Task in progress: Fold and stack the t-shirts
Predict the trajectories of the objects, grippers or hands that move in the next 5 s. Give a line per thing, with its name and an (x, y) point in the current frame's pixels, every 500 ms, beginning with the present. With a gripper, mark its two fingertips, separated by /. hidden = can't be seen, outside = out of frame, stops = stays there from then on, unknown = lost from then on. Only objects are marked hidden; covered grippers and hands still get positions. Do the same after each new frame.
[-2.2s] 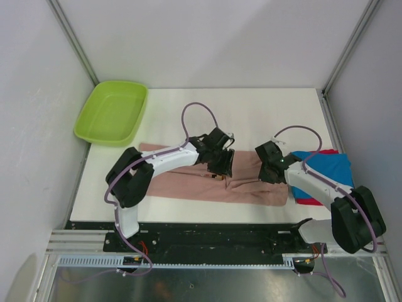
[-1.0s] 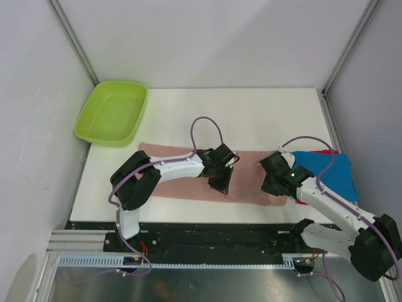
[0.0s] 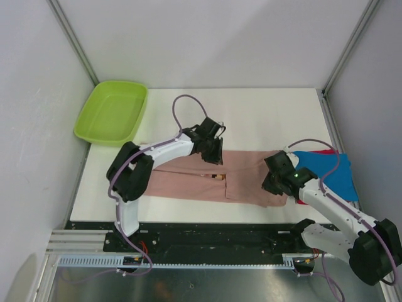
pink t-shirt: (212, 176) (212, 176) (211, 176) (209, 176) (208, 176) (206, 173) (205, 160) (208, 144) stops
robot's left gripper: (220, 164)/(222, 164) (219, 172)/(221, 172) (211, 154)/(216, 154) (209, 157)/(213, 157) (205, 159)/(209, 159) (194, 158)/(198, 158) (189, 162)/(193, 162) (186, 171)/(190, 170) (186, 181)/(191, 181) (184, 189)/(192, 191) (184, 194)/(191, 196)
robot's right gripper: (263, 187)/(265, 188) (270, 186)/(272, 187) (269, 194)/(276, 201) (268, 203)/(275, 212) (267, 197)/(273, 205) (268, 190)/(270, 192) (267, 150)/(267, 151) (259, 113)/(264, 115) (267, 114)/(274, 118) (268, 115)/(270, 116) (269, 116)/(269, 116)

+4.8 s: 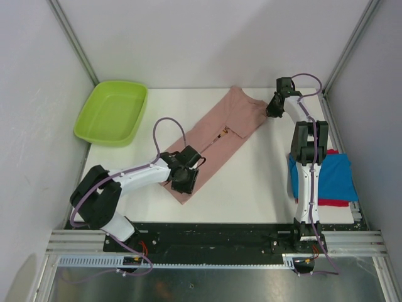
pink t-shirt: (210, 143) (211, 143) (214, 144) (221, 149) (226, 152) stops
robot's left gripper: (183, 192)/(191, 194) (184, 196)/(189, 198) (194, 197)/(194, 197) (217, 200)/(217, 200) (229, 207)/(235, 210) (194, 186)/(201, 186) (198, 198)/(202, 199) (205, 208)/(210, 210) (209, 208)/(210, 208) (205, 205)/(205, 205) (199, 201)/(206, 203)
robot's right gripper: (269, 116)/(269, 116) (270, 116)/(270, 116) (271, 115)/(272, 115) (278, 102)/(286, 107) (276, 122)/(285, 129) (246, 170)/(253, 174) (236, 195)/(243, 198) (245, 197)/(250, 201) (246, 201)/(252, 205) (242, 204)/(248, 207) (232, 208)/(238, 212)

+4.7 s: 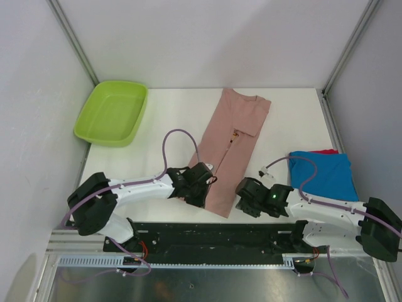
pink t-shirt: (226, 152) (226, 152) (226, 152) (226, 152) (226, 153) (227, 150) (228, 147) (229, 143) (229, 139) stops
robot's left gripper: (202, 206)/(204, 206) (189, 190)/(196, 190) (172, 186)/(178, 186) (172, 191)/(177, 190) (177, 194)/(177, 194) (182, 208)/(182, 208) (198, 177)/(198, 177) (209, 149)/(209, 149) (209, 137)/(209, 137) (208, 133)/(208, 133) (209, 133)/(209, 133)
robot's right gripper: (237, 206)/(244, 210) (228, 211)/(235, 214) (226, 214)/(231, 217) (225, 214)/(227, 215) (228, 215)/(228, 215) (235, 226)/(235, 226) (241, 195)/(241, 195) (248, 162)/(248, 162) (251, 150)/(251, 150) (253, 148)/(253, 148) (255, 147)/(255, 147)

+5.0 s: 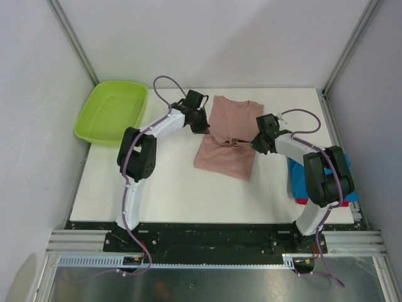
robot's left gripper: (209, 133)/(209, 133) (200, 131)/(212, 128) (208, 138)/(208, 138) (214, 137)/(215, 137) (209, 134)/(210, 134) (207, 134)/(209, 133) (193, 143)/(196, 143) (189, 162)/(192, 161) (191, 162)/(194, 161) (196, 163)/(199, 162) (201, 165)/(202, 164)
robot's right gripper: (255, 147)/(255, 147) (253, 136)/(262, 142) (242, 142)/(246, 143) (241, 139)/(244, 140) (244, 138)/(248, 140) (251, 136)/(254, 138) (248, 158)/(252, 160) (248, 174)/(252, 176) (248, 174)/(250, 175) (251, 174)/(251, 174) (252, 174)/(252, 174)

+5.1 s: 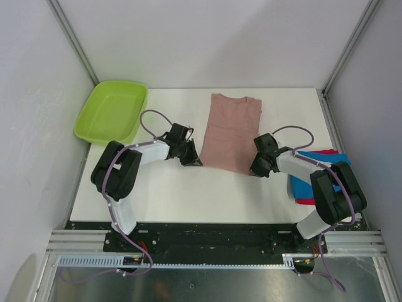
pink t-shirt: (231, 135) (232, 136) (233, 136) (233, 137) (233, 137) (233, 137) (232, 144) (229, 155) (228, 155) (228, 143) (228, 137)
robot's left gripper: (202, 165)/(202, 165) (200, 163)/(201, 163) (198, 169)/(205, 166) (202, 165)/(208, 161) (201, 169)/(206, 166) (205, 168)/(206, 167) (204, 171)/(204, 171) (196, 192)/(196, 192) (198, 169)/(198, 169) (201, 122)/(201, 122) (205, 116)/(205, 116)
robot's right gripper: (253, 174)/(253, 174) (257, 175)/(257, 175) (257, 176)/(257, 176) (258, 176)/(258, 176) (258, 176)/(258, 176) (259, 177)/(259, 177) (260, 177)/(260, 177) (257, 191)/(257, 191) (261, 170)/(261, 170) (260, 128)/(260, 128) (256, 118)/(256, 118)

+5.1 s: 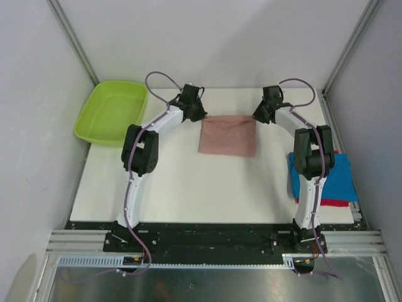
robot's left gripper: (205, 117)/(205, 117) (191, 113)/(200, 108) (208, 113)/(209, 113) (208, 119)/(208, 119) (200, 117)/(205, 114) (193, 128)/(200, 125) (193, 141)/(199, 137) (195, 140)/(201, 137) (195, 141)/(201, 138) (192, 142)/(198, 139) (196, 147)/(201, 144)
robot's right gripper: (256, 118)/(256, 118) (260, 101)/(265, 105) (252, 112)/(254, 113) (252, 116)/(254, 117) (254, 113)/(260, 117) (270, 125)/(277, 129) (286, 148)/(294, 152) (290, 152)/(301, 157) (289, 156)/(300, 160) (295, 159)/(295, 159) (291, 156)/(291, 156)

